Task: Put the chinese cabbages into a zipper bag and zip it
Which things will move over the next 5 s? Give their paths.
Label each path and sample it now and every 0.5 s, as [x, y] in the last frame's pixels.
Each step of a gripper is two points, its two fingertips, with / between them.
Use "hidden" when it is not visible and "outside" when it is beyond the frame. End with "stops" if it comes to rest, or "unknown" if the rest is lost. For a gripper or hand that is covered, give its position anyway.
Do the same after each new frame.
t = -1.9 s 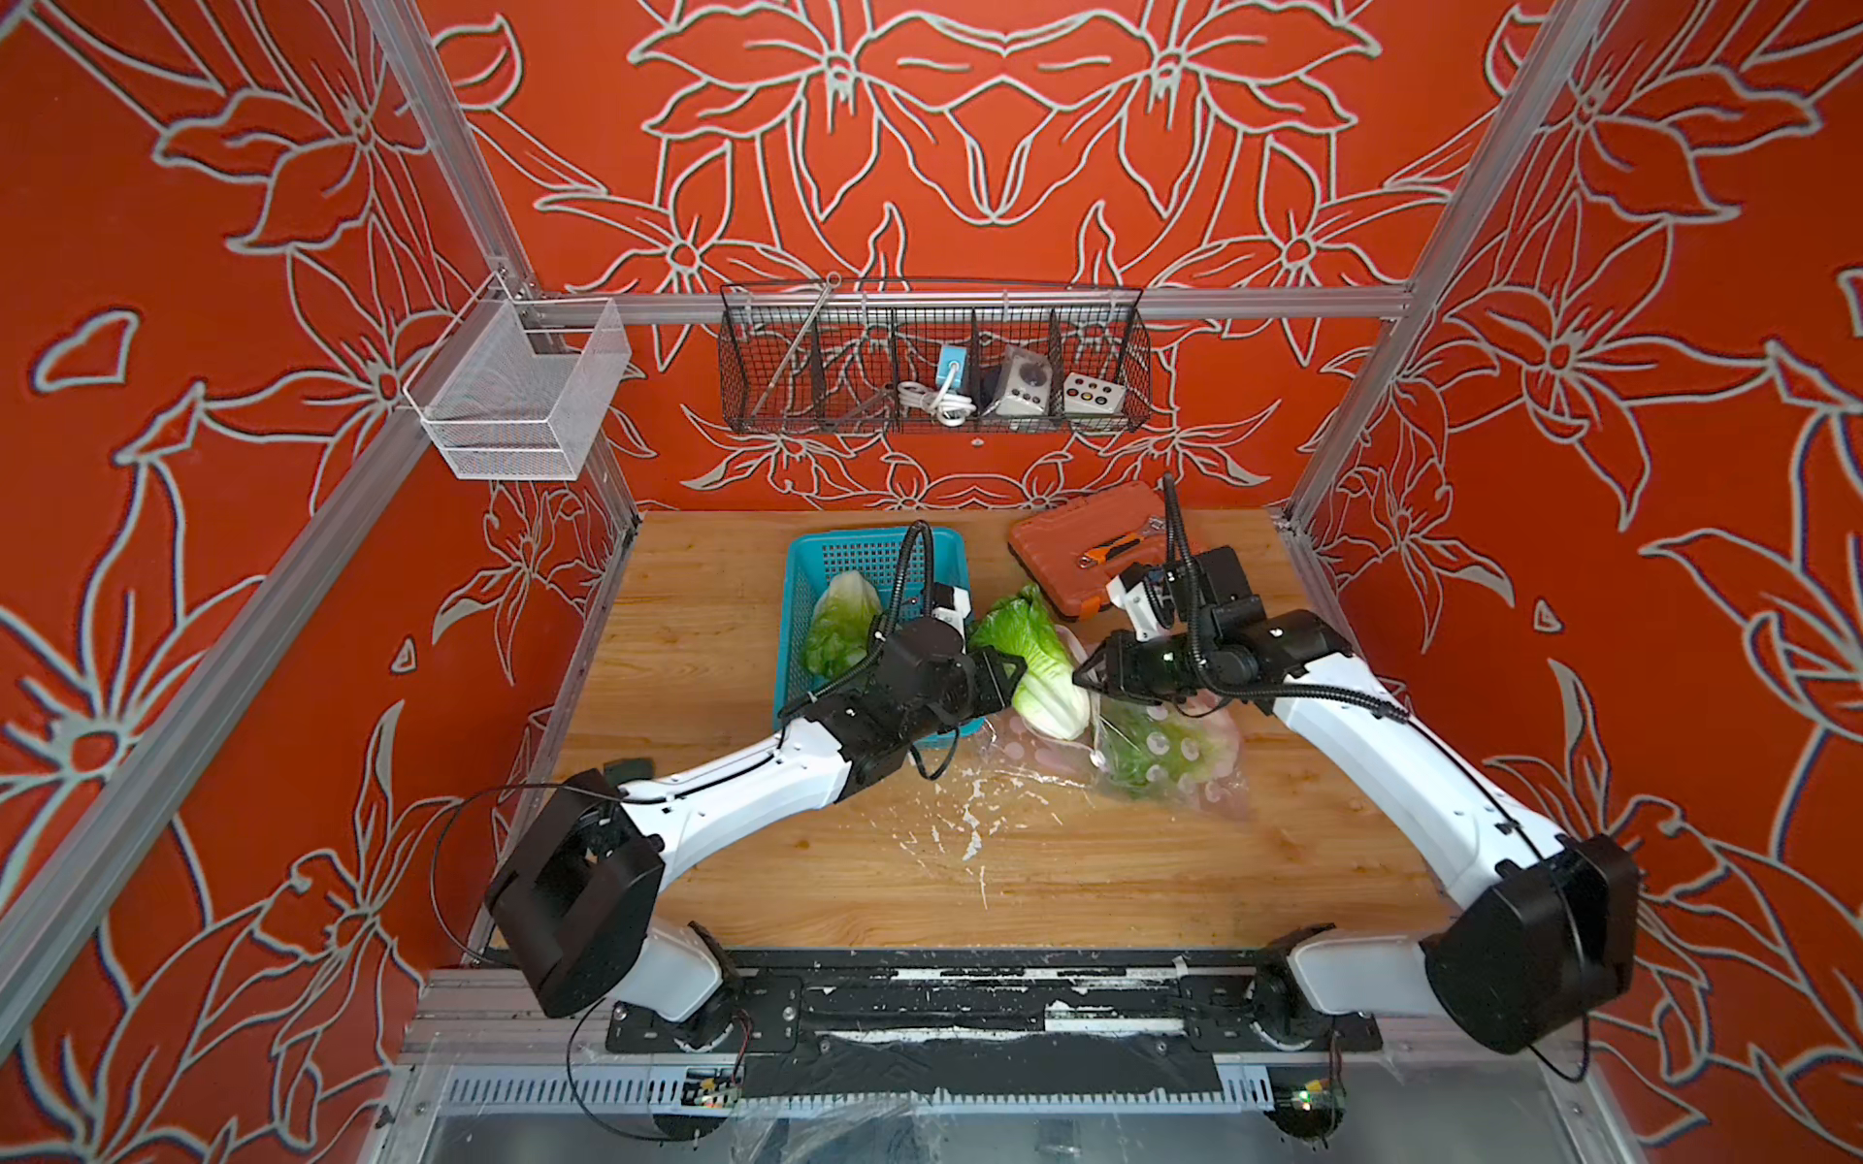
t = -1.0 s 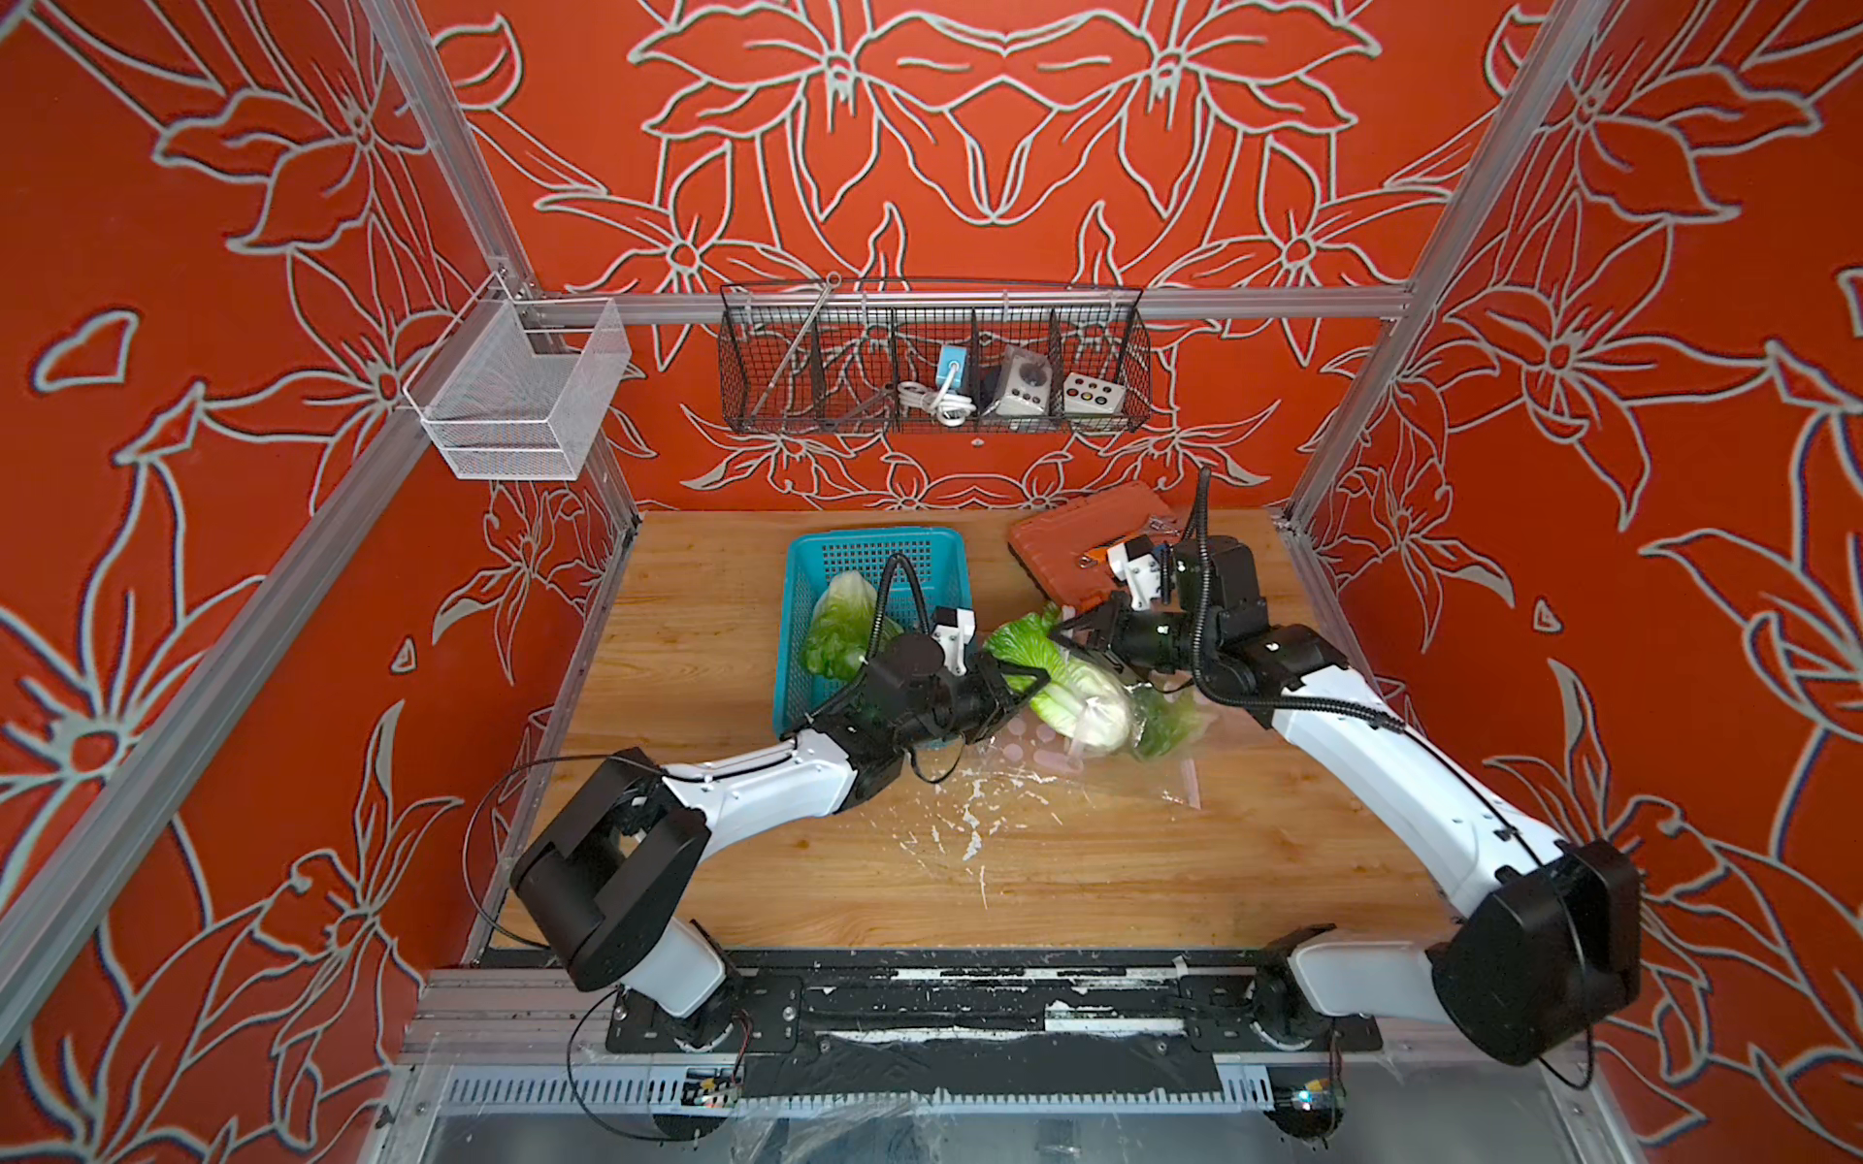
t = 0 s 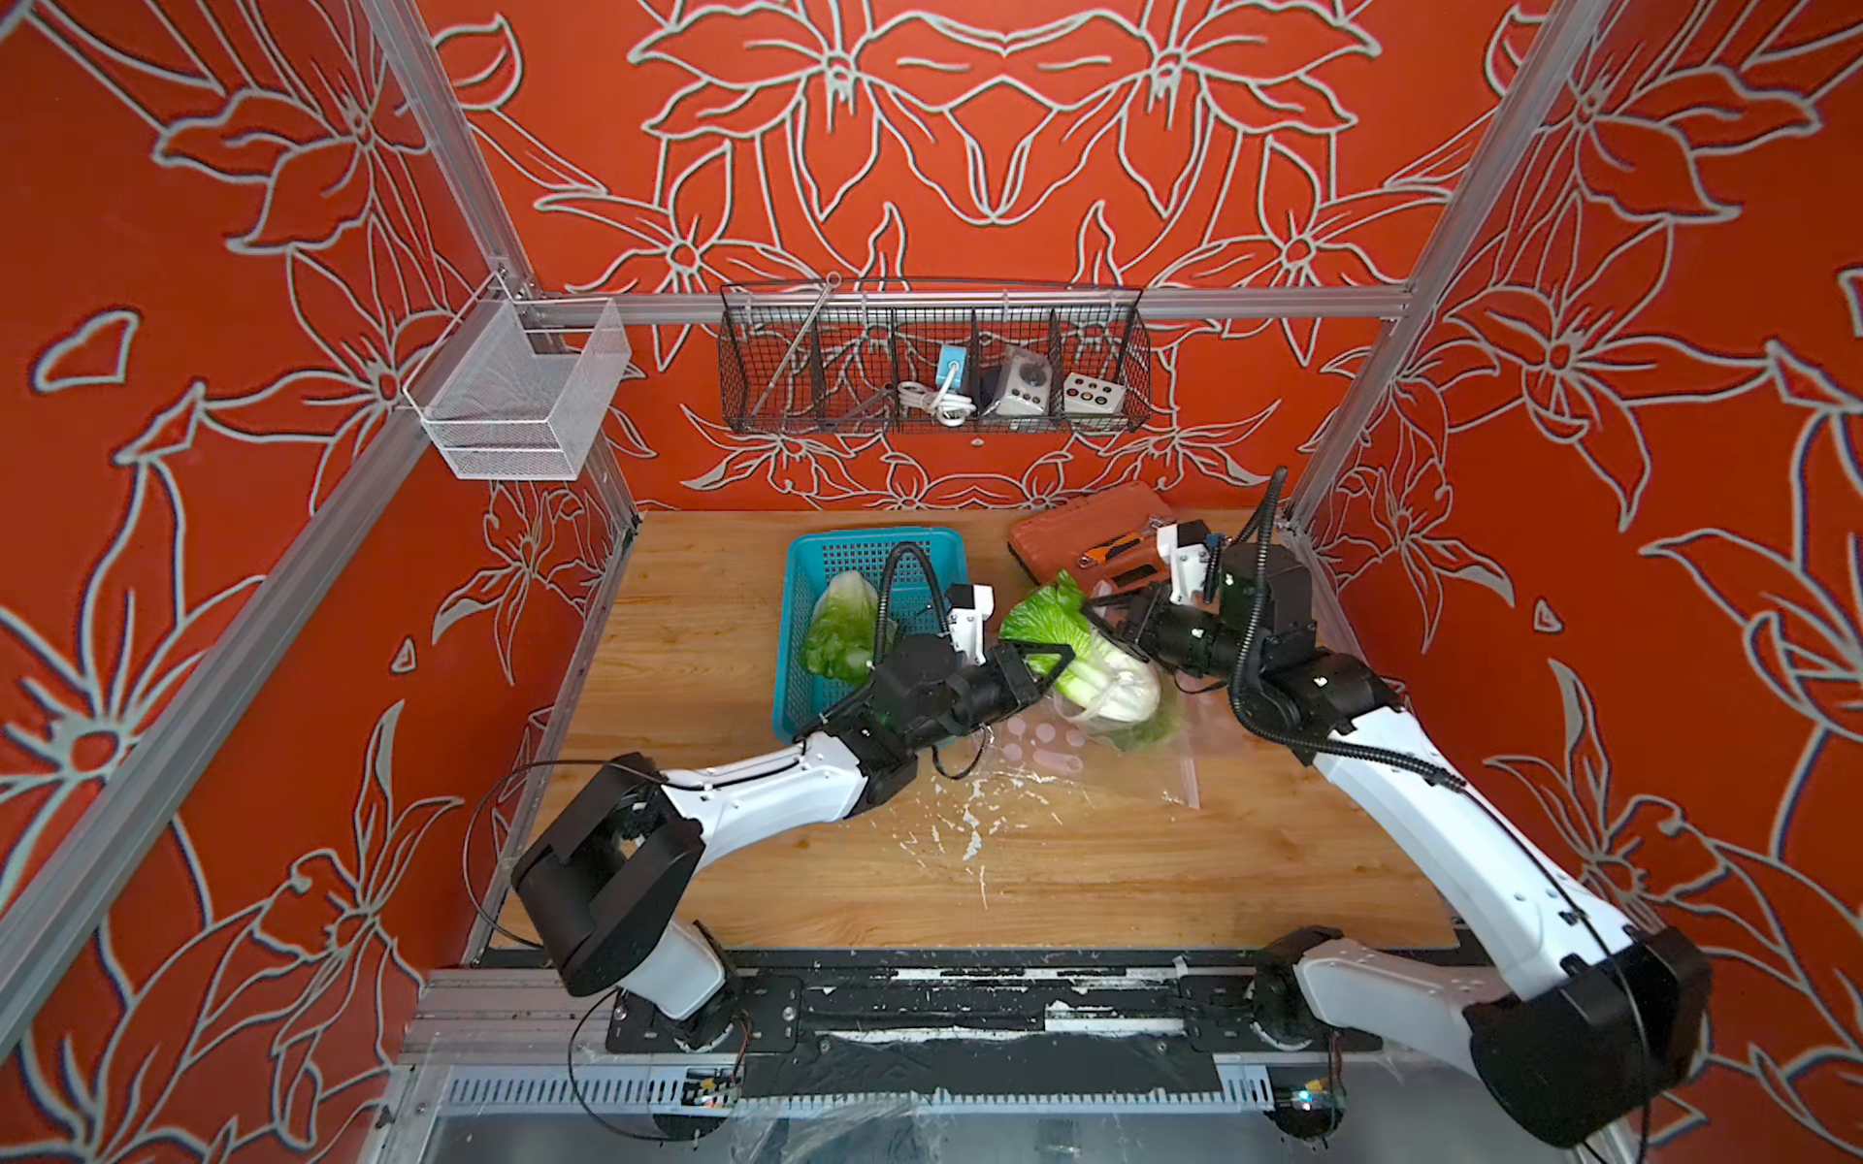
chinese cabbage: [1083, 655] [1095, 681] [1109, 678] [1062, 652] [1077, 661] [1097, 666] [1080, 669] [1071, 669] [1085, 667] [1094, 649] [1145, 602]
chinese cabbage: [1127, 704] [1129, 698] [1129, 693] [1080, 687] [1097, 687] [1112, 690] [1092, 693] [1086, 693] [1100, 690] [1103, 682] [1152, 645]
clear zipper bag: [1115, 678] [1118, 684] [1118, 678] [1080, 666] [1092, 669] [1106, 672] [1089, 678] [1080, 678] [1094, 676] [1101, 664] [1152, 607]
zipper bag with pink dots: [1089, 730] [1095, 719] [1100, 704] stops
robot's left gripper: [1064, 661]/[1074, 655] [1076, 685]/[1083, 683] [1087, 708]/[1113, 714] [994, 660]/[1019, 659] [992, 689]/[1013, 679] [1060, 699]/[1084, 693] [1022, 684]/[1055, 679] [990, 706]/[1015, 699] [1026, 700]/[1048, 694] [1061, 691]/[1063, 691] [1129, 590]/[1131, 590]
robot's right gripper: [1081, 607]/[1082, 608] [1081, 614]/[1081, 615] [1088, 604]/[1089, 605] [1092, 589]/[1093, 590] [1091, 590]/[1092, 590] [1081, 603]/[1082, 603] [1092, 606]/[1093, 607] [1093, 605]/[1093, 606] [1090, 604]/[1091, 605] [1097, 601]/[1098, 601] [1191, 539]/[1192, 540]

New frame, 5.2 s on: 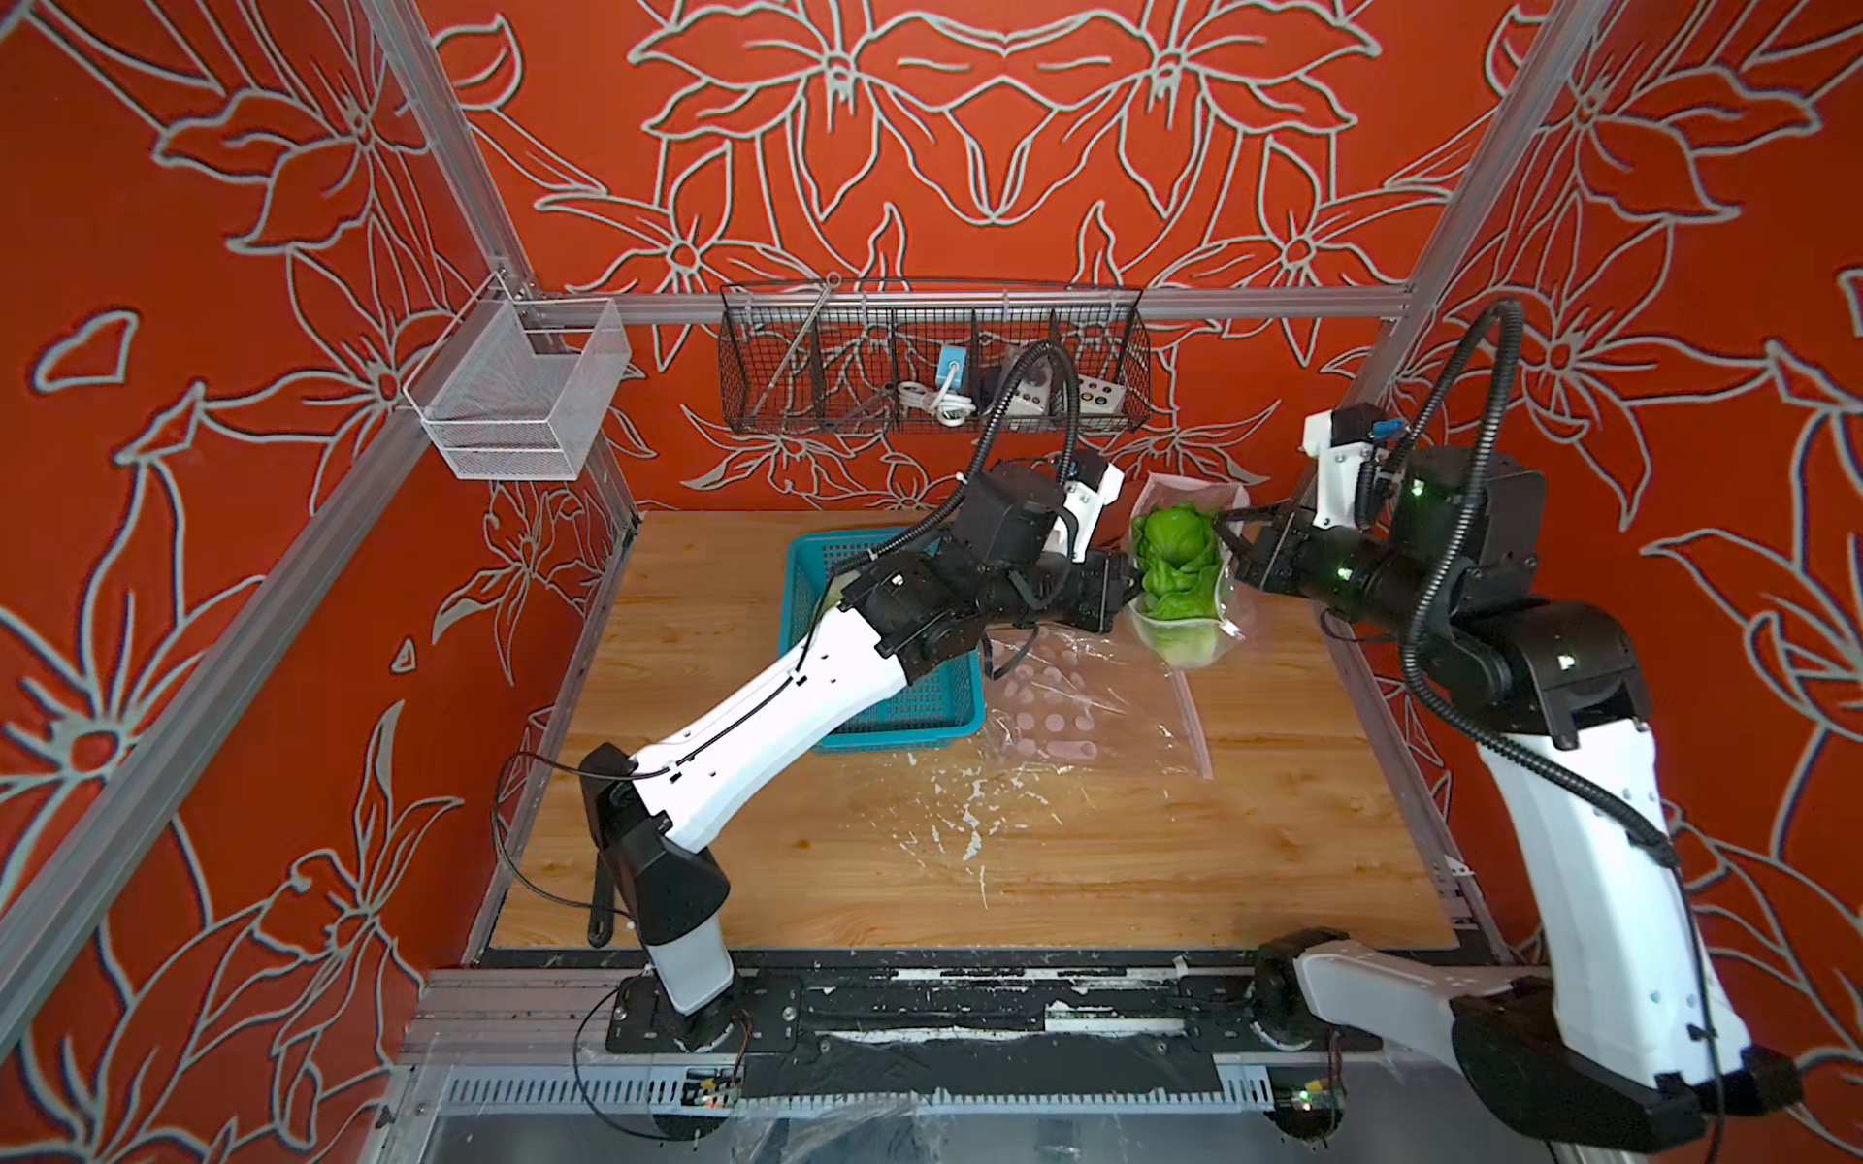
chinese cabbage: [1176, 576] [1121, 669] [1084, 679] [1077, 678] [1066, 675] [1061, 677] [1077, 697] [1074, 676] [1062, 677] [1024, 673] [1010, 666]
chinese cabbage: [1185, 623] [1121, 701] [1089, 711] [1080, 713] [1071, 713] [1067, 718] [1083, 738] [1080, 737] [1068, 734] [1034, 720] [1025, 725]
clear zipper bag: [1185, 573] [1127, 661] [1088, 675] [1083, 676] [1072, 675] [1066, 680] [1078, 698] [1074, 696] [1062, 691] [1025, 673] [1016, 678]
robot's left gripper: [1145, 583]/[1146, 584] [1102, 638]/[1103, 638] [1040, 620]/[1041, 619] [1044, 617]/[1045, 617] [1049, 611]/[1051, 611] [1035, 591]/[1036, 590] [979, 577]/[1010, 583] [944, 600]/[963, 600] [1036, 655]/[1048, 658] [964, 718]/[994, 721] [846, 695]/[883, 686]
robot's right gripper: [1213, 520]/[1215, 520] [1150, 582]/[1151, 582] [1097, 603]/[1152, 597] [1078, 705]/[1146, 677] [1057, 694]/[1110, 671] [1091, 622]/[1092, 621] [1109, 652]/[1110, 650] [1114, 636]/[1115, 635] [1083, 635]/[1084, 634] [1039, 629]/[1040, 628] [1023, 613]/[1024, 612]

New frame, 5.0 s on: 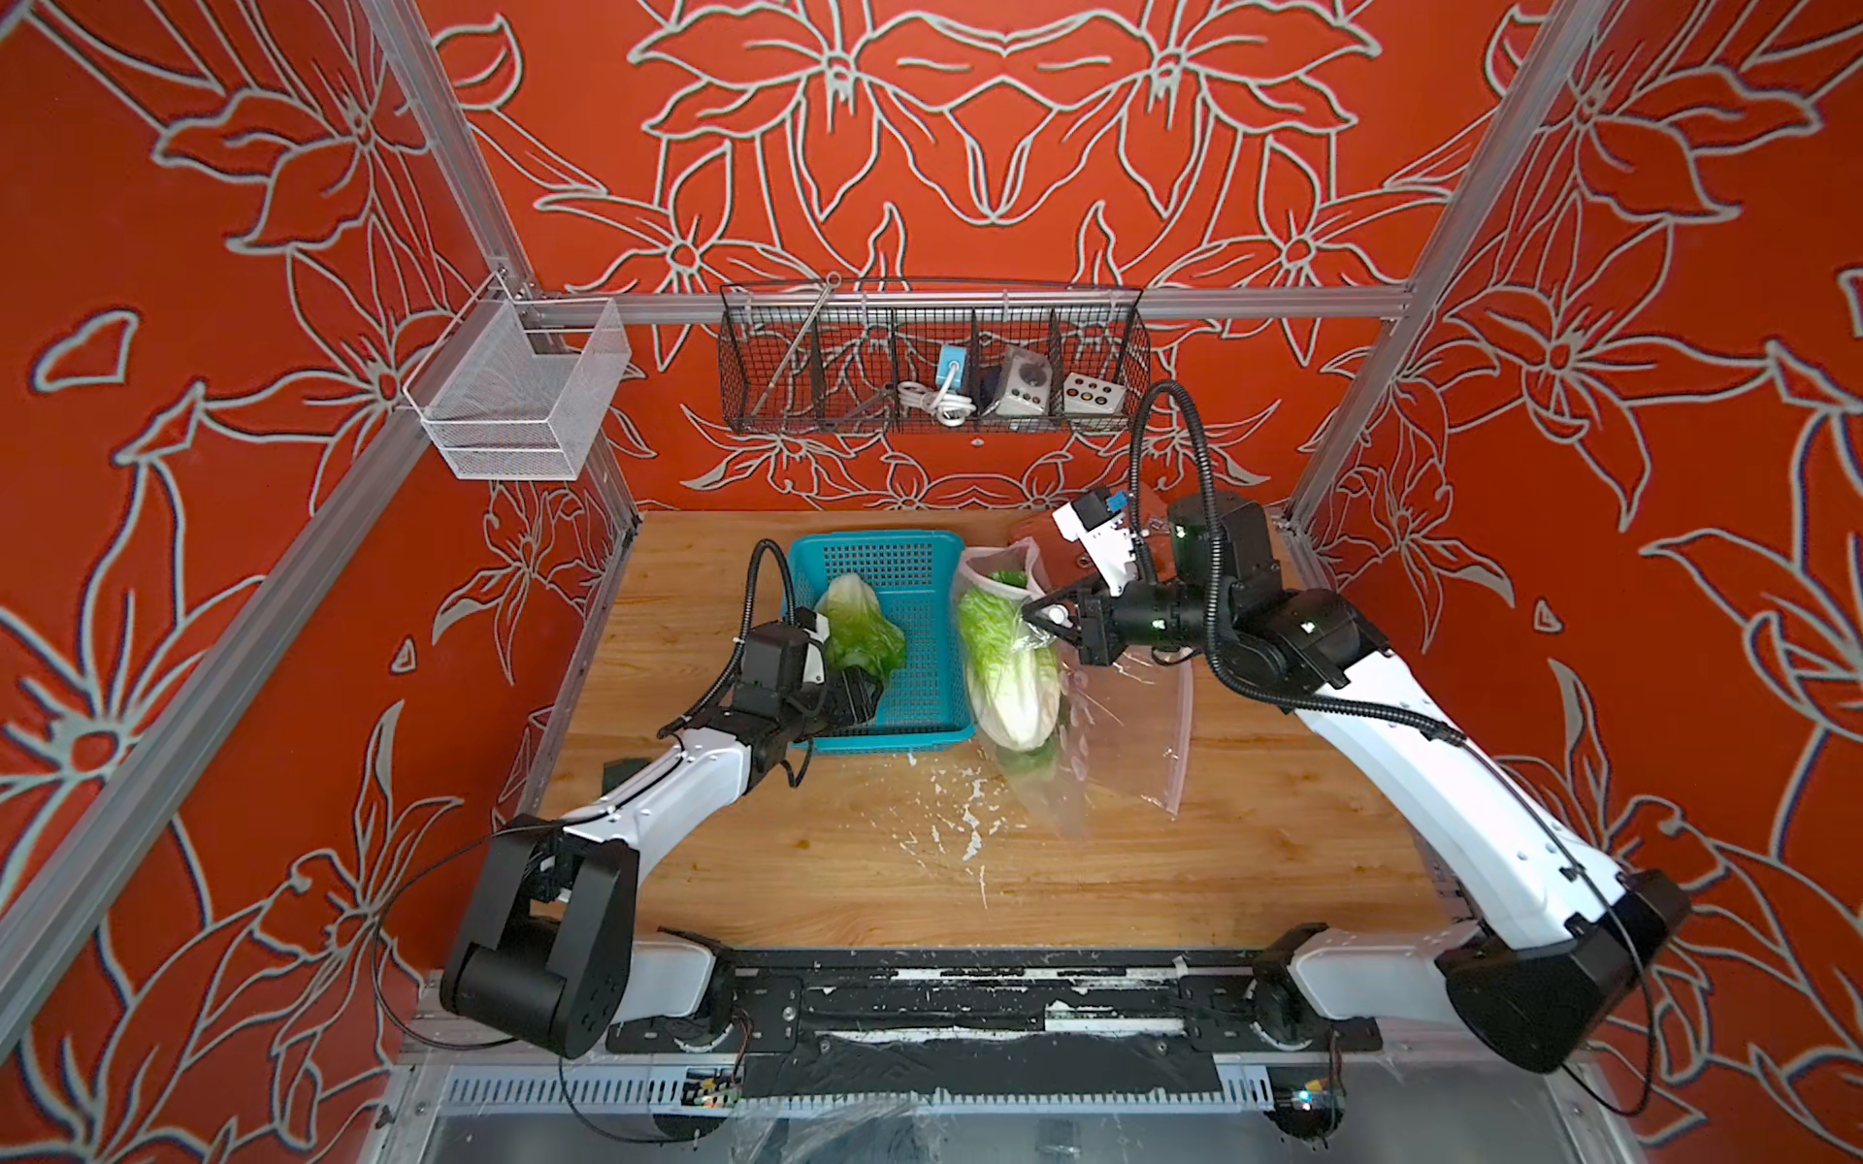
chinese cabbage: [1010, 666] [1008, 662] [963, 691] [897, 771] [951, 734] [972, 719] [977, 711] [977, 668] [953, 666] stops
chinese cabbage: [1025, 725] [1017, 710] [976, 730] [882, 829] [911, 821] [923, 818] [915, 801] [921, 723] [900, 728] stops
chinese cabbage: [856, 631] [851, 634] [843, 597] [844, 588] stops
clear zipper bag: [1016, 678] [1011, 668] [970, 690] [891, 768] [928, 764] [943, 762] [938, 741] [949, 676] [922, 682] stops
teal plastic basket: [882, 634] [875, 634] [871, 595] [867, 582] stops
robot's left gripper: [846, 695]/[883, 686] [915, 769]/[956, 774] [837, 717]/[879, 707] [813, 676]/[847, 661] [811, 678]/[840, 658] [872, 644]/[900, 643] [908, 634]/[909, 634] [864, 600]/[865, 601] [825, 622]/[826, 622] stops
robot's right gripper: [1023, 613]/[1024, 612] [1024, 616]/[1025, 616] [989, 640]/[990, 640] [947, 706]/[947, 705] [1011, 670]/[1016, 667] [1013, 662]/[1018, 659] [1013, 661]/[1015, 660] [1054, 649]/[1056, 647] [1002, 624]/[1013, 612] stops

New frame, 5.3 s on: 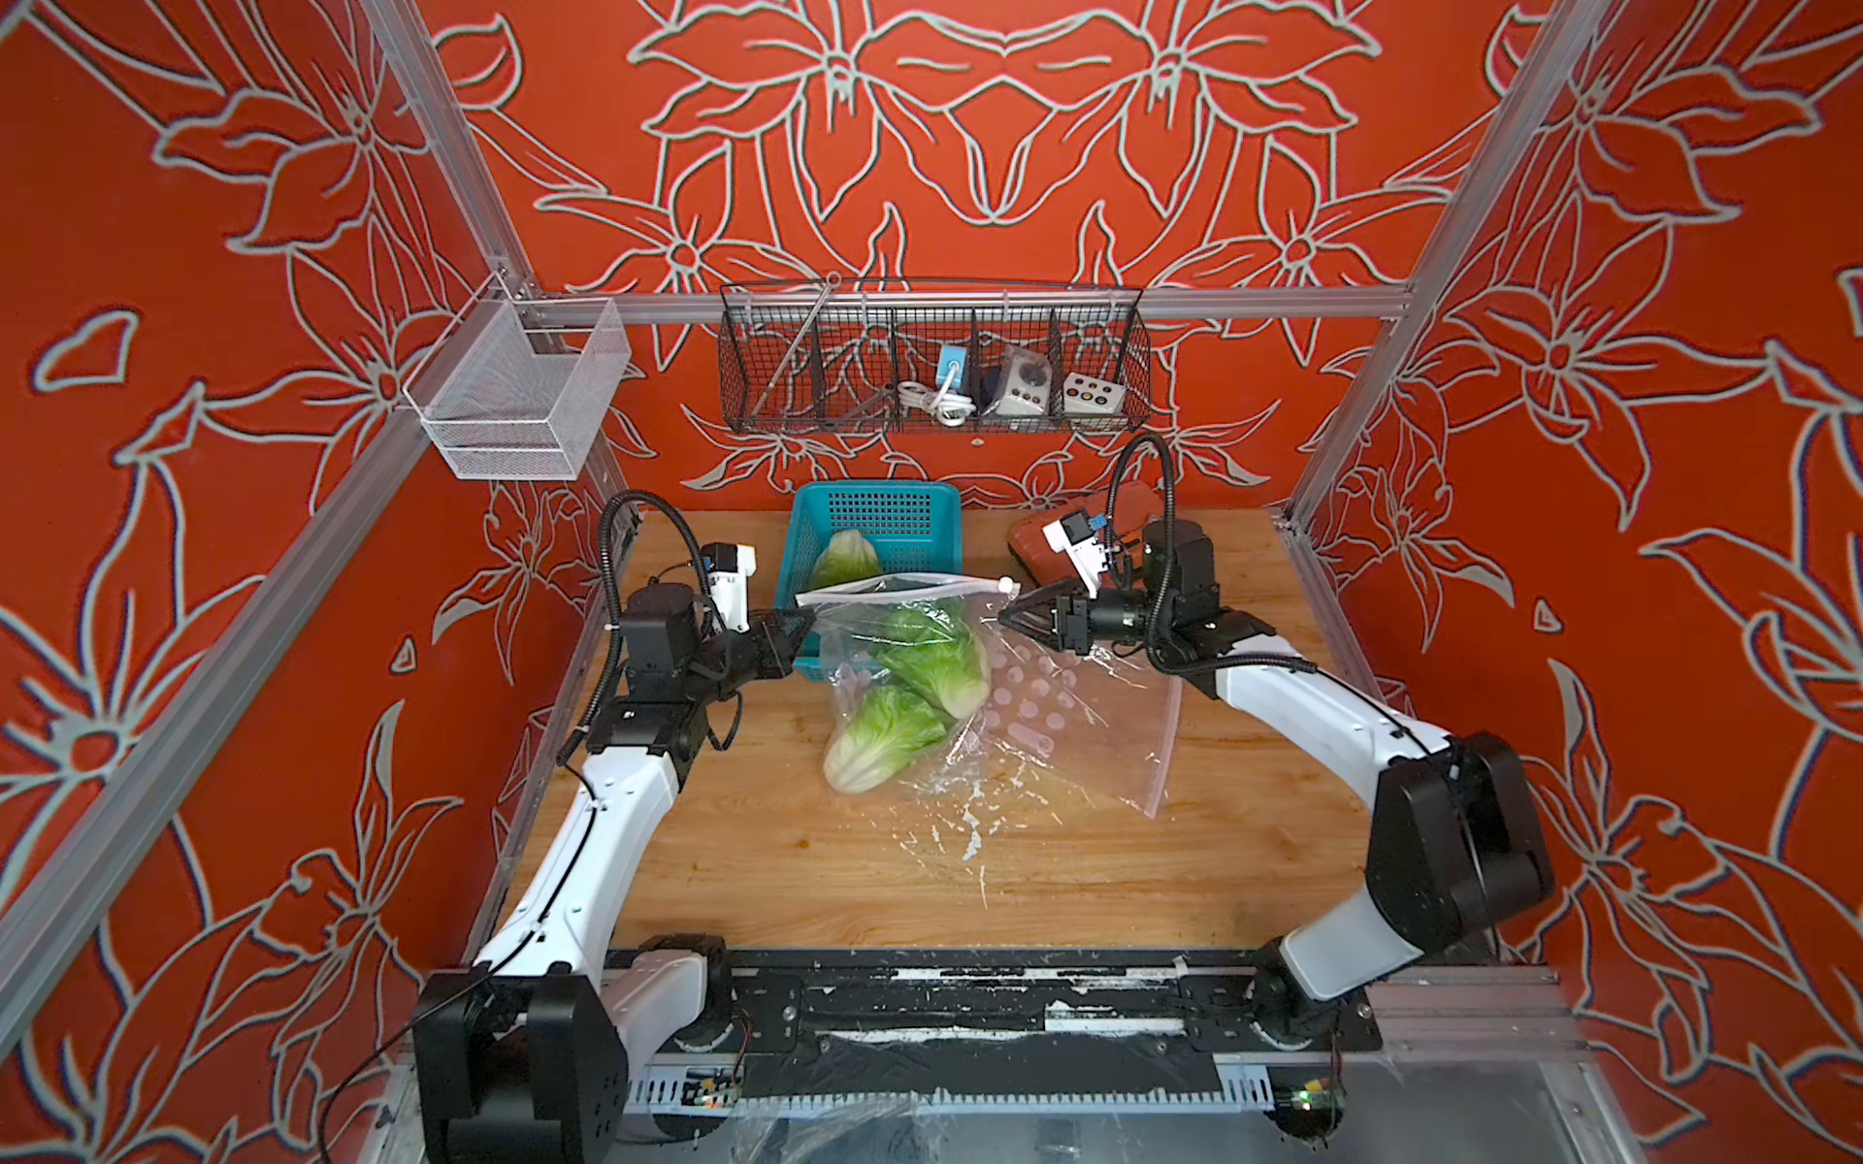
chinese cabbage: [937, 663] [935, 663] [941, 659] [1068, 629] [1063, 659] [1054, 677] [1045, 677] [1004, 687] stops
chinese cabbage: [885, 736] [883, 736] [898, 736] [1059, 687] [1061, 695] [1054, 707] [1045, 711] [1001, 748] stops
clear zipper bag: [908, 687] [906, 687] [912, 682] [1033, 643] [1048, 670] [1048, 683] [1034, 686] [967, 713] stops
zipper bag with pink dots: [1071, 725] [1071, 725] [1071, 725] [1092, 716] [1090, 716] [1086, 719] [1081, 727] [1057, 771] [1059, 800] stops
robot's left gripper: [811, 615]/[812, 615] [810, 616]/[811, 615] [799, 612]/[800, 612] [804, 564]/[830, 568] [971, 539]/[999, 571] [1024, 586]/[1038, 624] [1025, 607]/[1028, 618] [1012, 620]/[1013, 623] stops
robot's right gripper: [1001, 616]/[1008, 607] [998, 602]/[999, 600] [1006, 598]/[1007, 597] [1050, 566]/[1051, 566] [1037, 613]/[1037, 612] [1030, 626]/[1030, 625] [1033, 621]/[1034, 620] [1024, 623]/[1024, 622] [1006, 626]/[1007, 620] stops

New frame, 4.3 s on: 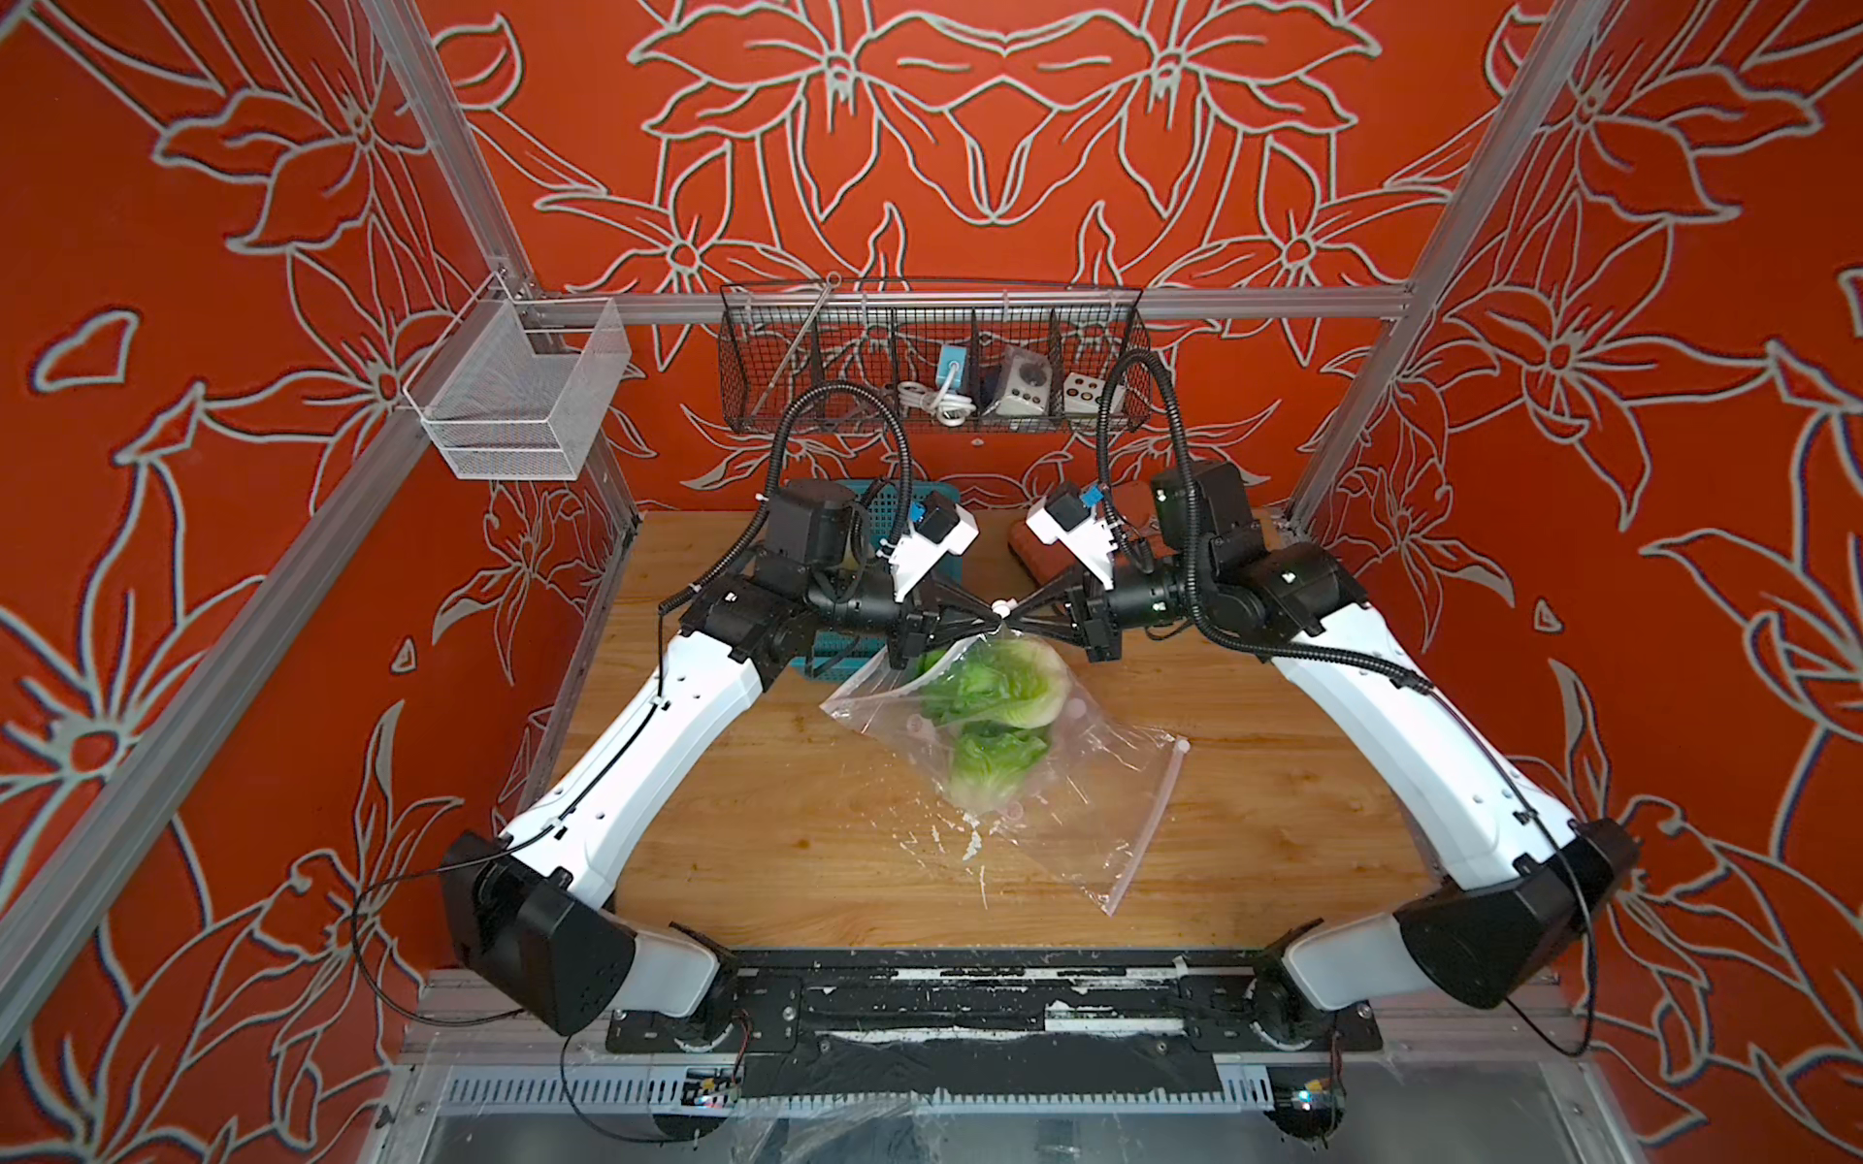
chinese cabbage: [996, 687] [996, 686] [996, 684] [995, 680] [993, 673] [1010, 652] [1030, 640] [1081, 639] [1145, 665] [1164, 675] [1162, 668]
chinese cabbage: [993, 757] [993, 757] [993, 757] [992, 756] [990, 754] [990, 745] [1001, 725] [1054, 711] [1107, 743] [1124, 757] [1125, 744]
clear zipper bag: [964, 716] [964, 715] [964, 713] [964, 708] [964, 699] [984, 678] [1004, 666] [1056, 665] [1117, 691] [1135, 708] [1133, 706]
zipper bag with pink dots: [1059, 800] [1059, 800] [1059, 800] [1059, 800] [1059, 800] [1051, 803] [1051, 797] [1063, 776] [1068, 756] stops
robot's left gripper: [996, 618]/[997, 622] [1002, 609]/[1007, 626] [1006, 607]/[1009, 614] [1000, 605]/[1002, 609] [977, 603]/[978, 607] [925, 604]/[928, 607] [908, 595]/[911, 598] [934, 607]/[937, 609] [1027, 605]/[1030, 607] [1017, 595]/[1038, 602] [940, 698]/[977, 710]
robot's right gripper: [1006, 621]/[1007, 620] [1006, 619]/[1006, 618] [1006, 620]/[1006, 619] [1007, 613]/[1007, 612] [1020, 593]/[1020, 592] [1066, 562]/[1067, 561] [1099, 550]/[1101, 550] [1129, 558]/[1130, 559] [1227, 615]/[1229, 615] [1217, 585]/[1248, 593] [1071, 701]/[1103, 703]

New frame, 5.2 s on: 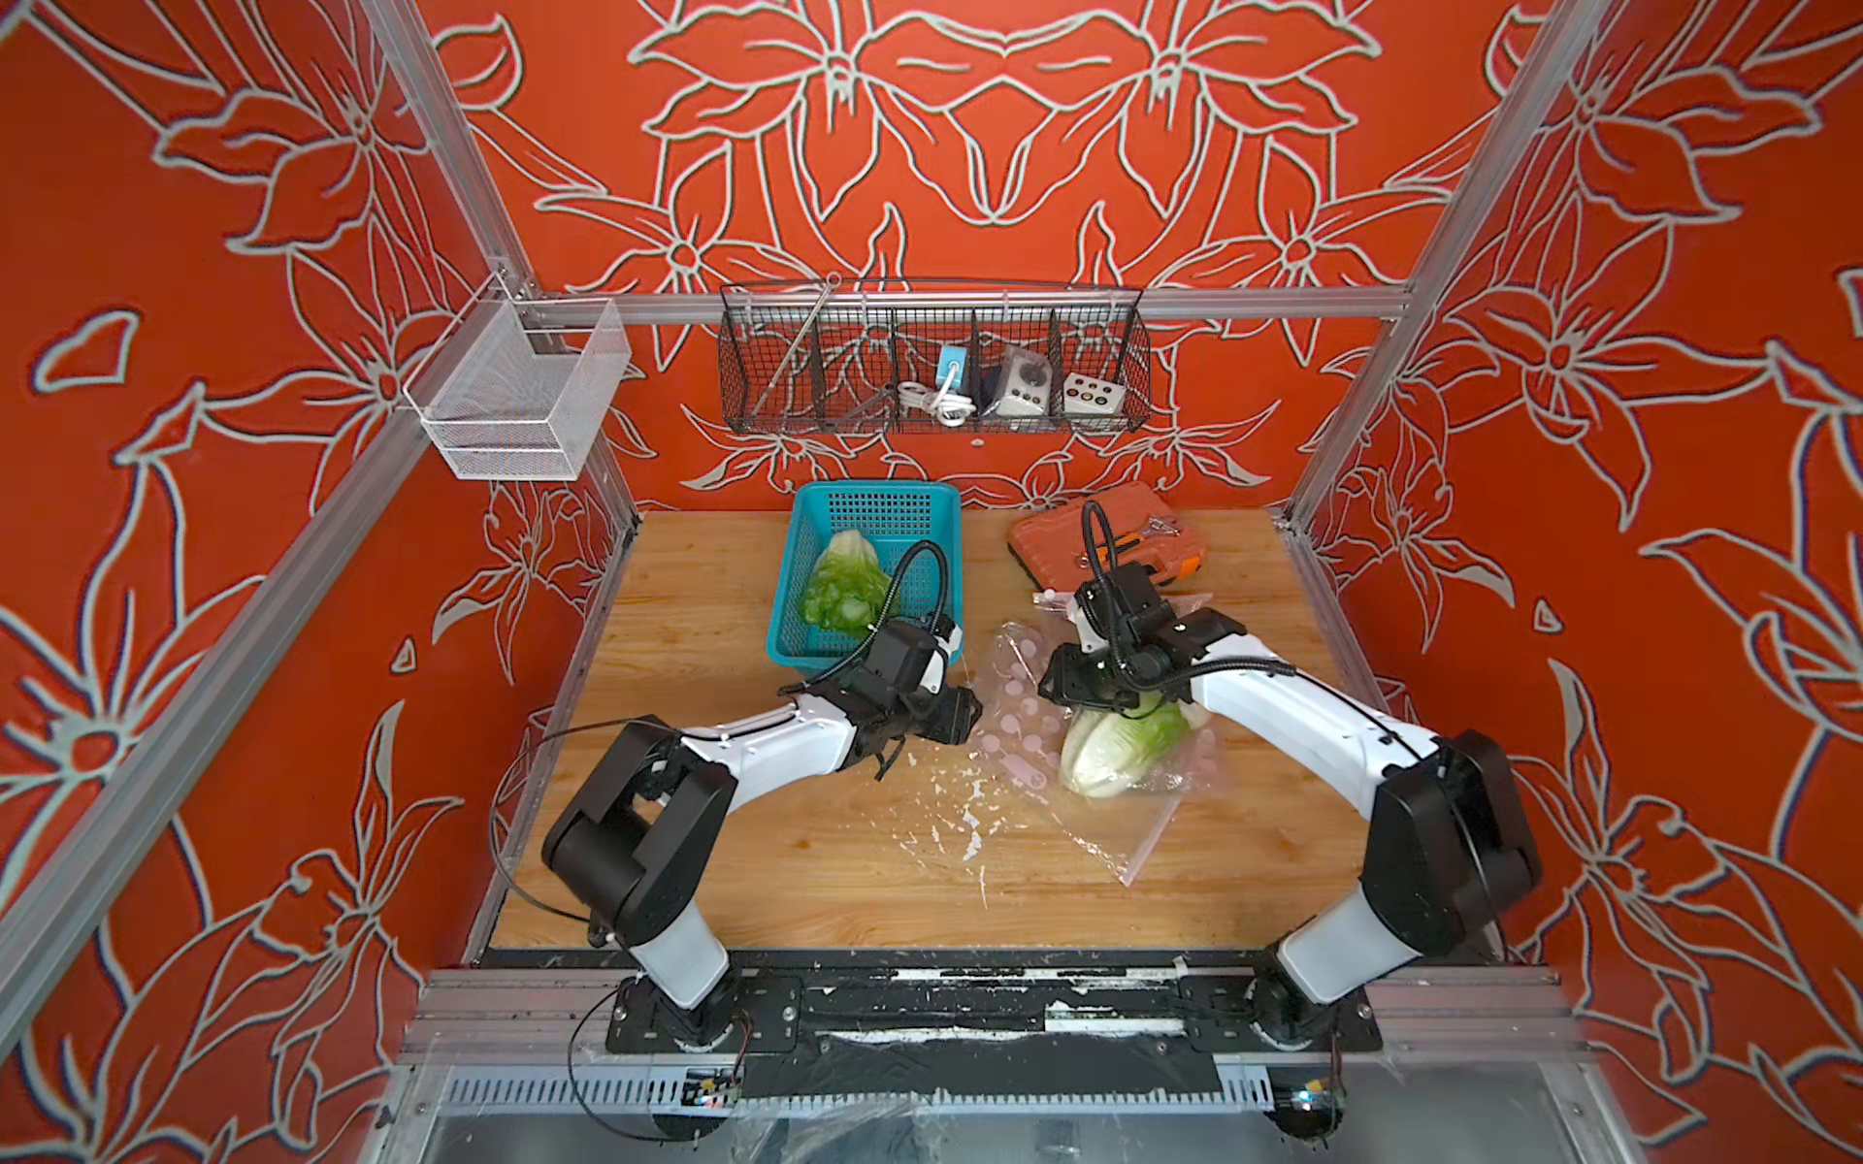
chinese cabbage: [1164, 669] [1177, 669] [1190, 662] stops
chinese cabbage: [1127, 745] [1143, 754] [1170, 755] [1191, 757] stops
clear zipper bag: [1135, 707] [1149, 710] [1181, 707] [1205, 704] stops
zipper bag with pink dots: [1080, 748] [1085, 748] [997, 701] [934, 673] [933, 676] [946, 672] [980, 669] [1013, 667] [1019, 664] [1010, 648] [1019, 643]
robot's left gripper: [946, 701]/[982, 711] [979, 711]/[980, 712] [881, 632]/[882, 632] [804, 672]/[805, 672] [798, 686]/[799, 686] [826, 680]/[827, 680] [1015, 698]/[1022, 699] [921, 664]/[950, 668] [952, 680]/[988, 691] [987, 682]/[988, 682] [1022, 686]/[1022, 686]
robot's right gripper: [1040, 689]/[1069, 694] [1093, 698]/[1118, 708] [1152, 683]/[1180, 694] [1054, 729]/[1082, 741] [1018, 720]/[1035, 732] [1057, 670]/[1058, 671] [1114, 602]/[1115, 603] [1020, 642]/[1021, 642] [982, 649]/[984, 650] [992, 638]/[1015, 641] [1033, 628]/[1070, 631]

